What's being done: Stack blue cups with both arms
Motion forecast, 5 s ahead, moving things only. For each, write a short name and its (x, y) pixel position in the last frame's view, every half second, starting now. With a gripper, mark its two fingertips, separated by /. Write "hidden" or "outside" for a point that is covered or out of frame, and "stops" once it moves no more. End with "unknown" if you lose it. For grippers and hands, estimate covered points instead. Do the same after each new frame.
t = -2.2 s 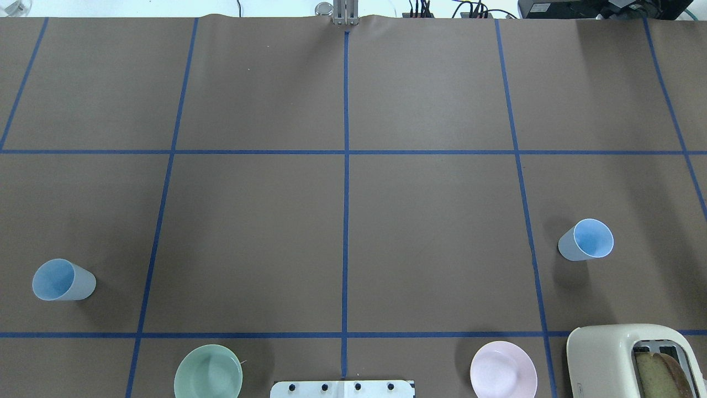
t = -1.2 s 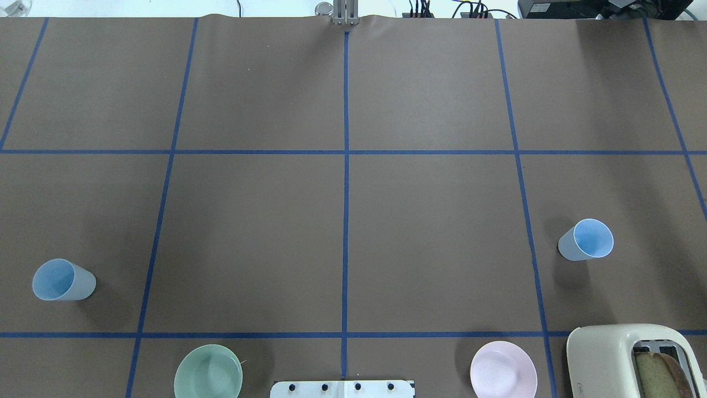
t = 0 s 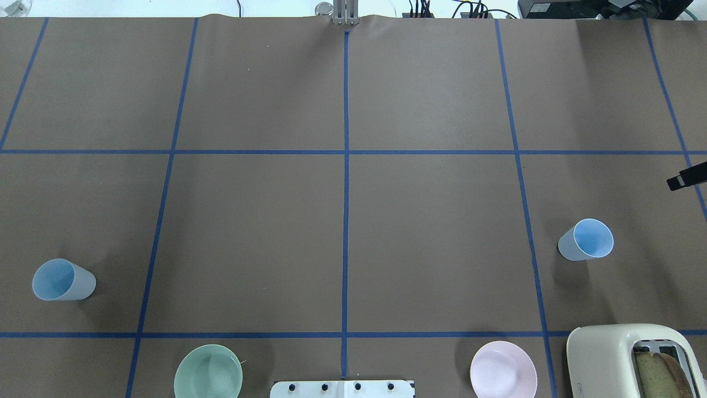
light blue cup: (63, 281) (63, 281) (63, 281) (63, 281) (63, 281) (63, 281) (63, 281) (62, 282) (62, 283) (73, 277) (116, 241)
robot's left gripper: outside outside outside/(3, 219) outside/(12, 237) outside/(20, 254) outside/(32, 264) (12, 270)/(44, 277) (29, 277)/(49, 282) (43, 279)/(46, 280) (52, 275)/(53, 275) (85, 254)/(86, 254)
robot's right gripper: (671, 185)/(705, 177) (649, 197)/(684, 190) (618, 211)/(653, 205) (607, 218)/(642, 211) (595, 221)/(631, 214) stops

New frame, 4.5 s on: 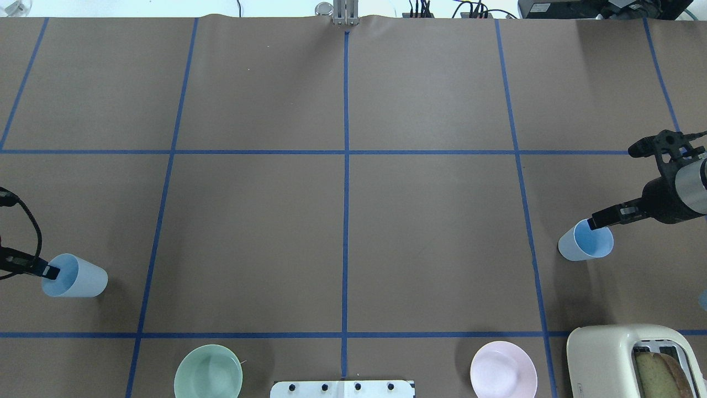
light blue cup: (74, 276) (119, 238) (164, 200) (210, 170) (256, 161) (300, 170) (330, 174) (339, 178) (341, 181) stops
light blue cup: (585, 240) (585, 240) (585, 240) (585, 240) (585, 240) (585, 240) (585, 240) (585, 239) (579, 229) (570, 211) (553, 180)
robot's left gripper: (54, 274)/(55, 274) (89, 251)/(90, 251) (146, 197)/(147, 197) (190, 164)/(191, 164) (241, 158)/(242, 158) (283, 169)/(284, 169) (313, 172)/(314, 172) (321, 177)/(322, 177) (322, 178)/(323, 178) (327, 182)/(327, 182) (322, 180)/(338, 179)
robot's right gripper: (591, 224)/(627, 216) (591, 224)/(627, 216) (591, 224)/(627, 216) (592, 224)/(628, 217) (592, 225)/(628, 218) (591, 234)/(625, 226) (587, 242)/(618, 234) (592, 241)/(605, 237) (593, 233)/(594, 232) (583, 212)/(585, 211) (567, 180)/(569, 179)

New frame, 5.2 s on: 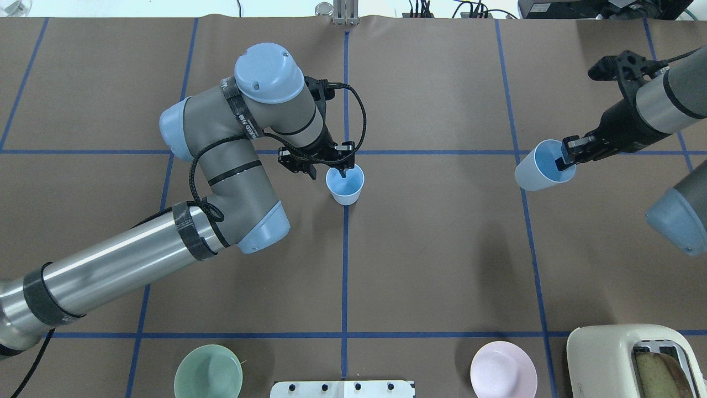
light blue cup: (545, 166) (503, 144) (441, 148) (394, 145) (363, 150) (352, 165) (348, 170) (346, 173) (346, 173) (346, 181) (346, 180)
robot's left gripper: (316, 173)/(341, 172) (278, 148)/(308, 146) (209, 129)/(245, 133) (161, 119)/(202, 128) (146, 119)/(187, 128) (144, 119)/(185, 128) (144, 119)/(186, 128) (144, 119)/(185, 128) (144, 119)/(185, 128) (144, 118)/(185, 128) (130, 106)/(171, 115)
robot's right gripper: (559, 166)/(560, 165) (521, 143)/(523, 143) (455, 149)/(457, 149) (403, 145)/(404, 145) (378, 152)/(380, 152) (369, 167)/(371, 167) (367, 170)/(368, 170) (364, 173)/(365, 173) (365, 172)/(366, 172) (354, 170)/(378, 170) (358, 151)/(402, 151)

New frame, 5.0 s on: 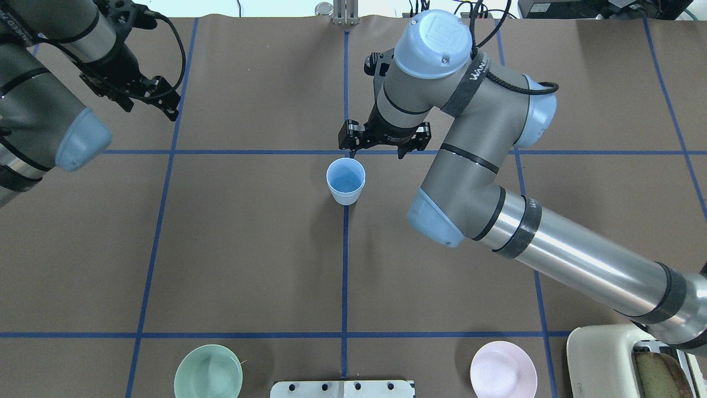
robot's left gripper: (132, 108)/(174, 117) (86, 77)/(127, 90) (4, 55)/(45, 71) outside outside outside outside outside outside stops
robot's right gripper: (355, 154)/(399, 154) (404, 132)/(447, 131) (472, 102)/(516, 103) (570, 91)/(616, 99) (699, 113)/outside outside outside stops

